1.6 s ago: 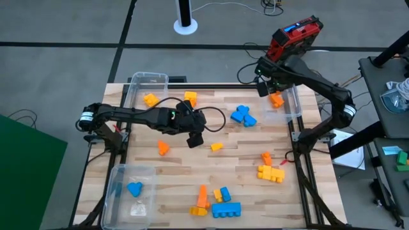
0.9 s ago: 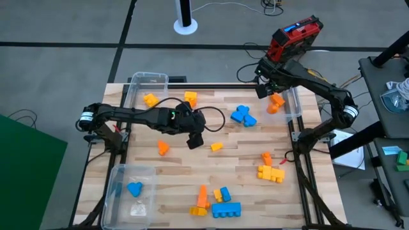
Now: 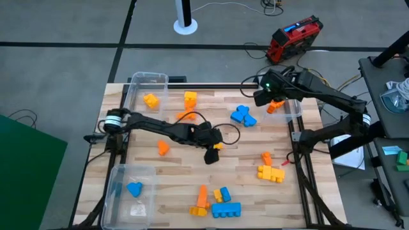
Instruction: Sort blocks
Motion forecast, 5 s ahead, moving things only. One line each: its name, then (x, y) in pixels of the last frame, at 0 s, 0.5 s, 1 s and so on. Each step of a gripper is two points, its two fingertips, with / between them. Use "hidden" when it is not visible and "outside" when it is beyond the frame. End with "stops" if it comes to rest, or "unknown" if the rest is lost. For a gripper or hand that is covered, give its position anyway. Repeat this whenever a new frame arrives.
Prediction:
small yellow block: (217, 146) (217, 146) (217, 147) (217, 147) hidden hidden (153, 103) (157, 118) hidden hidden hidden
left gripper: (217, 136)/(213, 151) (218, 139)/(214, 152) (218, 142)/(215, 152) (213, 131)/(211, 139) (183, 100)/(185, 106) (153, 89)/(159, 93) (147, 91)/(156, 97) (152, 93)/(165, 103) (167, 116)/(174, 128) (168, 127)/(178, 137) (164, 131)/(176, 141)
right gripper: (271, 91)/(265, 104) (270, 93)/(264, 106) (269, 94)/(264, 107) (269, 94)/(264, 107) (267, 97)/(263, 110) (263, 100)/(261, 113) (261, 102)/(259, 115) (261, 103)/(258, 116) (261, 103)/(258, 116) (260, 103)/(258, 116) (252, 110)/(251, 119)

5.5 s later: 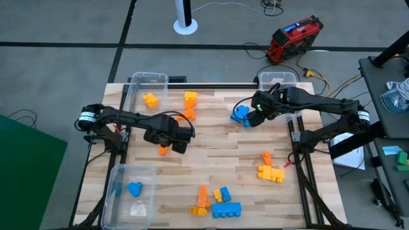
orange wedge block: (163, 148) (163, 148) (163, 148) (163, 148) (163, 148) (163, 149) (177, 140) (204, 105) (219, 100) (222, 100) (223, 99)
left gripper: (159, 137)/(171, 147) (157, 142)/(171, 147) (155, 145)/(171, 147) (154, 146)/(170, 146) (156, 148)/(169, 147) (158, 148)/(167, 148) (174, 138)/(181, 140) (205, 102)/(204, 108) (224, 98)/(224, 101) (226, 98)/(226, 101) (228, 97)/(227, 99)
right gripper: (249, 113)/(249, 120) (249, 113)/(249, 120) (249, 113)/(249, 120) (249, 113)/(249, 120) (249, 113)/(249, 120) (249, 113)/(249, 120) (247, 114)/(247, 121) (242, 116)/(243, 123) (229, 104)/(225, 110) (229, 103)/(226, 111) (228, 101)/(223, 111)

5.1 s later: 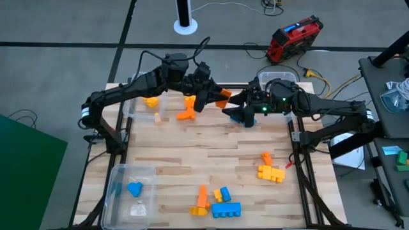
orange wedge block: (223, 98) (223, 98) (224, 100) (224, 102) (226, 105) (247, 100) (272, 91) (270, 96) stops
left gripper: (228, 97)/(228, 99) (228, 97)/(228, 99) (229, 99)/(229, 102) (229, 100)/(229, 102) (226, 93)/(227, 98) (223, 94)/(225, 101) (220, 98)/(222, 105) (216, 102)/(219, 109) (210, 115)/(213, 123) (206, 126)/(208, 137) (205, 135)/(205, 147)
right gripper: (228, 100)/(222, 111) (229, 95)/(222, 109) (227, 93)/(217, 109) (226, 97)/(219, 106) (227, 100)/(221, 108) (248, 95)/(242, 101) (274, 88)/(269, 93) (278, 83)/(269, 92) (273, 89)/(264, 102) (262, 109)/(257, 122) (254, 133)/(250, 147)

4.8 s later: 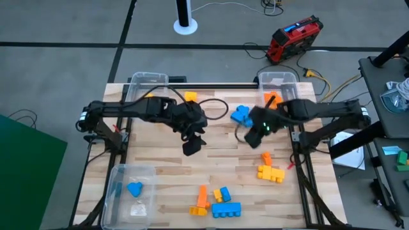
small blue block: (225, 194) (225, 194) (225, 194) (225, 194) (225, 194) (223, 187) (216, 163) (217, 164) (217, 164) hidden (217, 166)
left gripper: (205, 132)/(206, 144) (205, 139)/(203, 151) (204, 146)/(199, 157) (201, 147)/(196, 158) (201, 147)/(196, 158) (200, 147)/(195, 159) (199, 148)/(194, 159) (188, 129)/(182, 142) (181, 116)/(176, 131) (183, 114)/(179, 130) (184, 115)/(181, 132)
right gripper: (258, 123)/(254, 137) (248, 147)/(243, 162) (237, 170)/(232, 185) (226, 183)/(228, 197) (224, 185)/(228, 197) (222, 182)/(226, 191) (215, 158)/(219, 167) (216, 159)/(219, 168) (216, 159)/(219, 168) stops

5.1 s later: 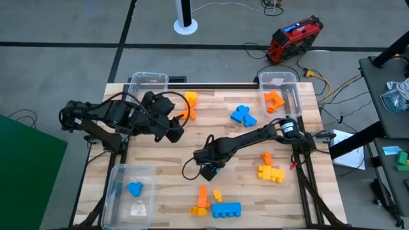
small blue block: (217, 166) hidden (211, 158) (206, 144) (203, 135) (202, 131) (202, 130) (202, 128) (202, 128) (175, 139) (150, 164)
left gripper: (184, 115)/(181, 132) (184, 115)/(181, 132) (185, 128)/(180, 140) (190, 128)/(188, 142) (195, 124)/(195, 139) (199, 123)/(199, 137) (202, 121)/(201, 135) (204, 123)/(204, 135) (204, 123)/(203, 132) (176, 133)/(174, 143) (151, 159)/(147, 168)
right gripper: (214, 160)/(219, 172) (214, 162)/(217, 170) (210, 153)/(212, 162) (208, 139)/(209, 148) (206, 131)/(206, 139) (205, 127)/(205, 135) (205, 126)/(205, 134) (205, 124)/(205, 133) (205, 123)/(205, 134) (212, 116)/(210, 130) (217, 110)/(215, 124)

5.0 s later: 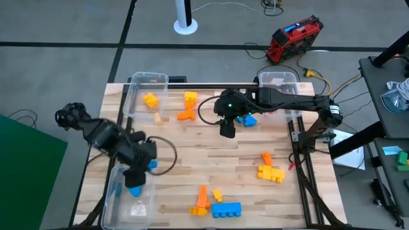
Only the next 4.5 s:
small blue block: (150, 164) (142, 168) (143, 177) stops
left gripper: (151, 159)/(147, 168) (143, 163)/(138, 172) (144, 162)/(134, 176) (152, 130)/(153, 139) (167, 115)/(169, 125) (185, 105)/(182, 118) (190, 102)/(187, 116) stops
right gripper: (217, 110)/(215, 124) (218, 111)/(215, 125) (216, 110)/(213, 124) (216, 110)/(213, 124) (228, 109)/(225, 123) (244, 108)/(240, 122) (259, 120)/(255, 135) (262, 145)/(262, 159) (261, 154)/(262, 167) (259, 162)/(261, 175)

